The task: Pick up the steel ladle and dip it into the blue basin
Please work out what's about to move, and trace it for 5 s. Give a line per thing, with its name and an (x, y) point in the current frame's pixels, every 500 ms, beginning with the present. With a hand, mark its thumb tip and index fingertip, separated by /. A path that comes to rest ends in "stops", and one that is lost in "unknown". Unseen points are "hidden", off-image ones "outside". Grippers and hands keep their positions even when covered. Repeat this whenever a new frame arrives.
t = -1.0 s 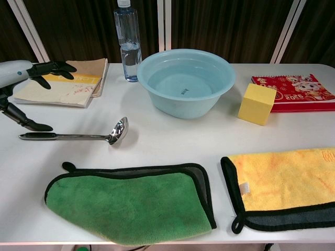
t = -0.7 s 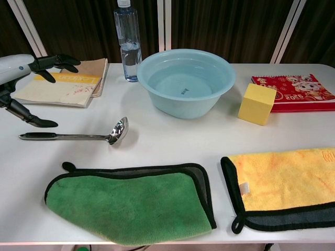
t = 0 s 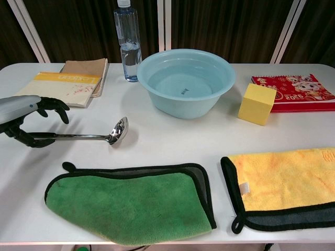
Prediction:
steel ladle: (80, 135) (80, 135) (80, 135) (80, 135) (82, 134) (92, 124) (95, 113) (111, 83) (150, 54) (175, 47) (156, 50)
five-fingered robot hand: (54, 140)/(68, 123) (66, 142)/(75, 130) (65, 141)/(70, 133) (66, 139)/(68, 134) (66, 136)/(69, 131) (69, 121)/(72, 116) (71, 110)/(74, 105) (86, 80)/(90, 75) (124, 50)/(129, 45) (156, 43)/(160, 38) (142, 45)/(145, 40)

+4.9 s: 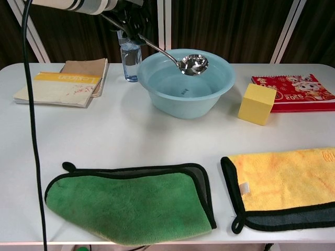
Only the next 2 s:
steel ladle: (158, 47) (150, 60) (148, 67) (148, 62) (149, 52)
five-fingered robot hand: (143, 43)/(146, 38) (135, 54)/(140, 49) (133, 61)/(138, 56) (135, 56)/(140, 50) (137, 46)/(142, 41)

